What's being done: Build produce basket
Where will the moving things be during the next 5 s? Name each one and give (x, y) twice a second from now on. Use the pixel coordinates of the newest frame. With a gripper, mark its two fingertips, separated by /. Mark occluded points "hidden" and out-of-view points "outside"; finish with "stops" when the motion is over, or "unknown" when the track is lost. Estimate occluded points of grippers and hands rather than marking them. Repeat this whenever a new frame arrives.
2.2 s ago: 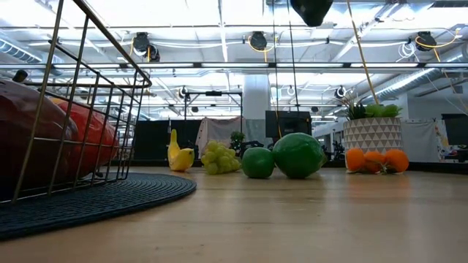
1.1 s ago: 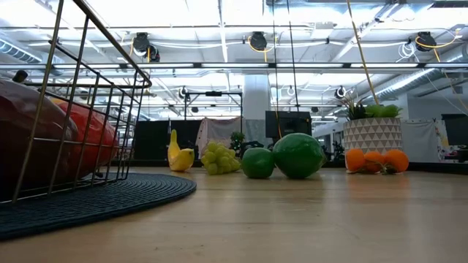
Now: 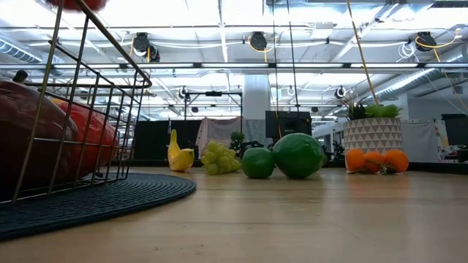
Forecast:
wrinkled red pepper: (77, 0) (90, 43) (104, 86) stops
dark green avocado: (298, 156) (298, 156) (298, 156) (298, 156) (298, 156) (298, 156) (299, 155) (299, 154) (300, 92) (301, 11) hidden
robot's left gripper: outside (103, 42)/(75, 33) (127, 11)/outside outside outside outside outside outside outside outside outside
robot's right gripper: outside outside outside outside/(310, 36) (317, 73)/(319, 87) (302, 114)/(308, 114) (287, 144)/(297, 140) (287, 146)/(296, 145) (289, 88)/(297, 100) outside/(293, 27) outside

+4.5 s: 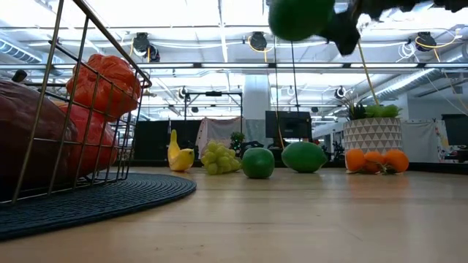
dark green avocado: (301, 11) hidden hidden hidden hidden hidden hidden (280, 0) (273, 0) (267, 0) (264, 0)
robot's left gripper: outside outside outside outside outside outside outside outside outside outside/(276, 1) outside/(273, 5)
robot's right gripper: outside/(293, 27) outside outside outside outside outside outside outside/(285, 0) outside/(266, 11) outside/(264, 11) outside/(264, 6)

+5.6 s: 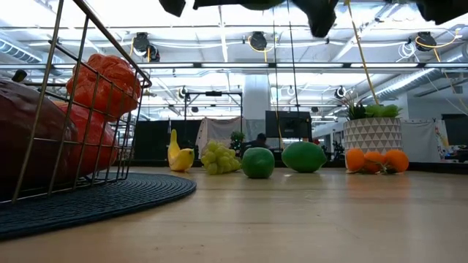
dark green avocado: (260, 0) hidden hidden hidden hidden (31, 0) (31, 32) (38, 45) stops
robot's left gripper: outside outside outside outside outside (58, 13)/outside (54, 31)/outside outside outside outside outside
robot's right gripper: outside outside outside outside outside outside outside outside/(303, 10) (297, 64)/(303, 71) (297, 136)/(305, 132) (295, 161)/(303, 157)

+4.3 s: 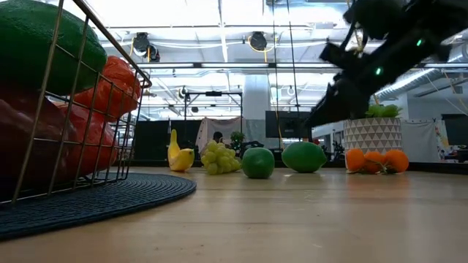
smooth green mango: (304, 157) (304, 157) (302, 153) (297, 124) (299, 67) (298, 53) (298, 39) (297, 21) (295, 14) (295, 18) (295, 22)
robot's right gripper: (303, 124)/(309, 117) (292, 148)/(301, 145) (295, 162)/(302, 161) (287, 124)/(292, 140) (290, 44)/(283, 74) (294, 37)/(281, 49) (295, 42)/(281, 49) (292, 9)/(280, 36) outside/(281, 39) outside/(281, 43) (291, 7)/(281, 44)

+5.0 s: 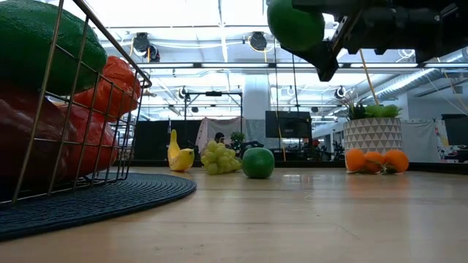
smooth green mango: (295, 22) (296, 27) (296, 23) (296, 20) (295, 16) (275, 3) (272, 6) (248, 7) (107, 2) (25, 7) (32, 24)
robot's left gripper: outside outside outside (259, 5)/(255, 3) outside outside outside outside outside (31, 24)/outside outside
robot's right gripper: (291, 7)/(281, 44) (290, 12)/(282, 51) (298, 19)/(287, 60) (303, 13)/(290, 58) outside/(276, 48) outside/(254, 33) outside/(252, 33) outside outside/(280, 30) outside/(281, 33) outside/(283, 32)

